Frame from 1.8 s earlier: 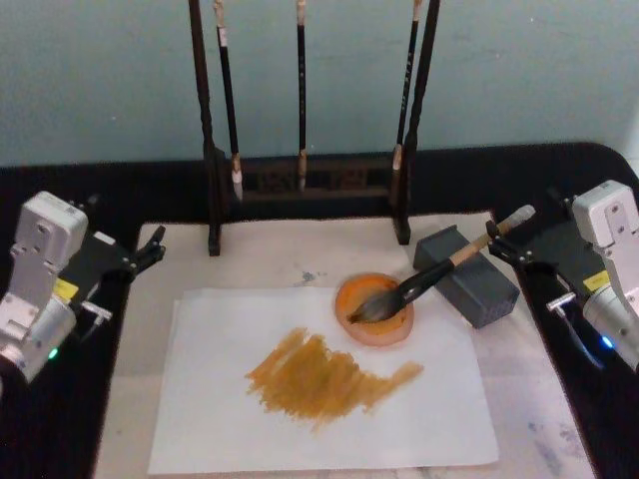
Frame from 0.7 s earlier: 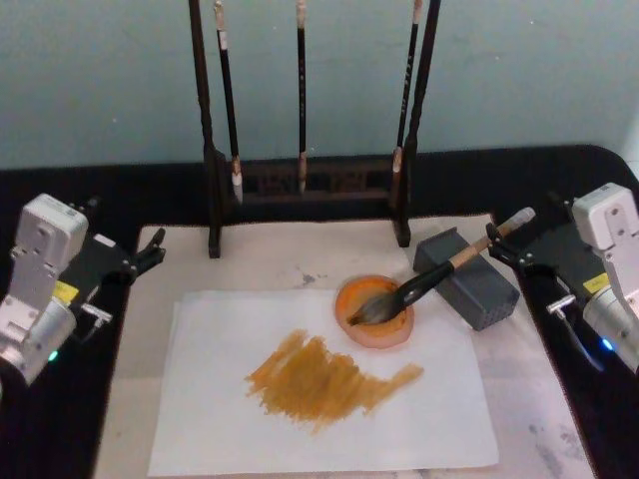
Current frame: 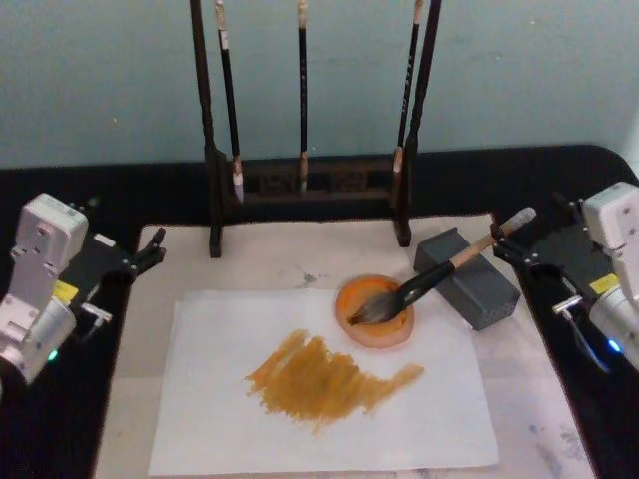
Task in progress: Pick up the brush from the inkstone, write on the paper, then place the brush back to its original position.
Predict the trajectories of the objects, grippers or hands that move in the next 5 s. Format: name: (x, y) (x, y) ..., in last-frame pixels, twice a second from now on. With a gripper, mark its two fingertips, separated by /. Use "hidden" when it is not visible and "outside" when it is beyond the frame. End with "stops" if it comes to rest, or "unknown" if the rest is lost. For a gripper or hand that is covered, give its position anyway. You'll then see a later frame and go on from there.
large wooden-handled calligraphy brush: (433, 273) (433, 273) (433, 273) (433, 273) (433, 273) (433, 273) (432, 266) (428, 253) (424, 240) (401, 225) (374, 215)
robot's right gripper: (493, 222)/(551, 190) (521, 213)/(577, 203) (529, 226)/(562, 249) (497, 198)/(522, 225) (496, 189)/(520, 216) (500, 194)/(515, 211) (507, 202)/(512, 207) (506, 202)/(510, 207) (492, 167)/(497, 172) (453, 118)/(461, 119) (368, 110)/(378, 104)

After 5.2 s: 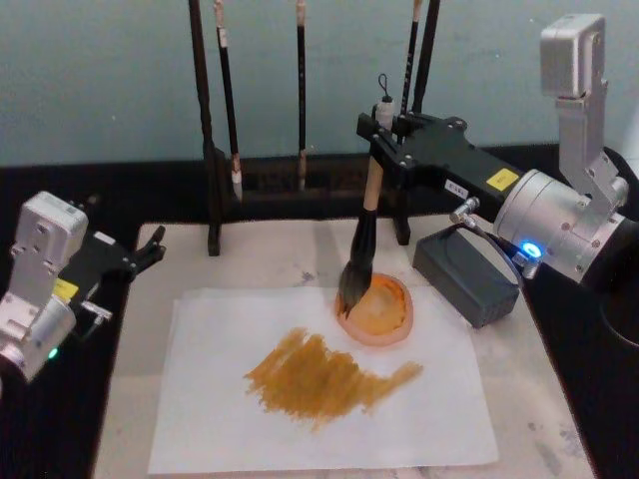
large wooden-handled calligraphy brush: (368, 214) (368, 214) (343, 229) (310, 258) (274, 297) (286, 309) (312, 294) (324, 284) (292, 285) (270, 310) (285, 309)
robot's right gripper: (364, 113)/(375, 106) (364, 113)/(374, 106) (316, 139)/(326, 128) (285, 174)/(294, 163) (250, 211)/(259, 199) (260, 226)/(268, 215) (291, 210)/(300, 200) (314, 197)/(323, 187) (275, 193)/(284, 182) (231, 231)/(240, 220) (268, 223)/(277, 212)

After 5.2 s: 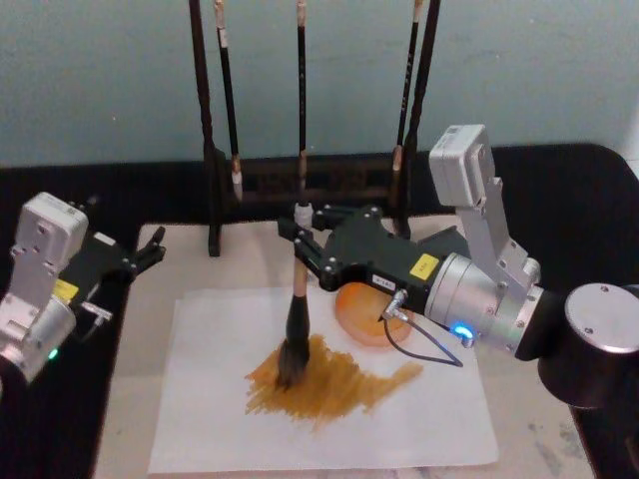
large wooden-handled calligraphy brush: (299, 300) (316, 287) (320, 278) (327, 253) (360, 229) (390, 221) (416, 239) (425, 243) (431, 242) (438, 235) (440, 239)
robot's right gripper: (282, 217)/(291, 206) (302, 203)/(312, 194) (303, 198)/(313, 188) (319, 161)/(330, 152) (374, 122)/(385, 116) (439, 112)/(449, 111) (476, 144)/(485, 147) (499, 155)/(506, 159) (497, 155)/(505, 159) (518, 147)/(523, 153) (528, 165)/(530, 172)

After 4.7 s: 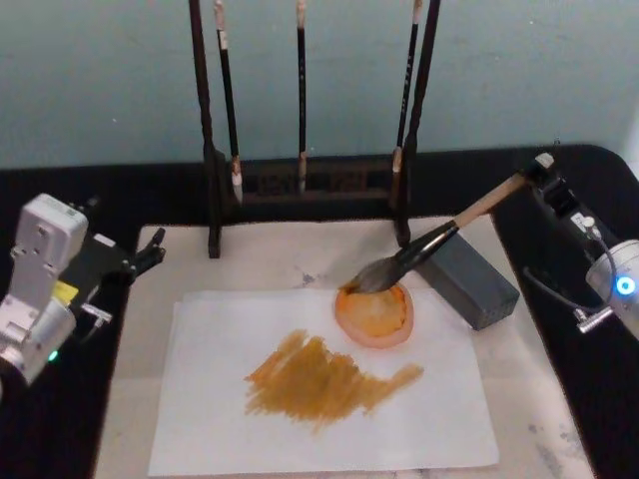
large wooden-handled calligraphy brush: (440, 232) (440, 244) (435, 253) (429, 259) stops
robot's right gripper: (522, 153)/(526, 160) (521, 175)/(524, 183) (506, 185)/(508, 192) (499, 193)/(502, 200) (498, 192)/(502, 200) (497, 193)/(501, 201) (493, 185)/(503, 205) (489, 176)/(507, 213) (489, 176)/(508, 214) (490, 177)/(508, 216) (505, 183)/(523, 223)

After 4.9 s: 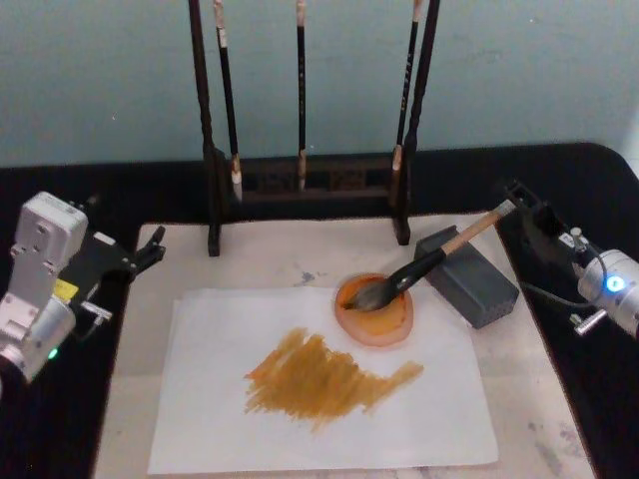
robot's right gripper: (502, 182)/(520, 222) (530, 178)/(553, 215) (488, 186)/(545, 180) (453, 243)/(513, 223) (451, 249)/(510, 229) stops

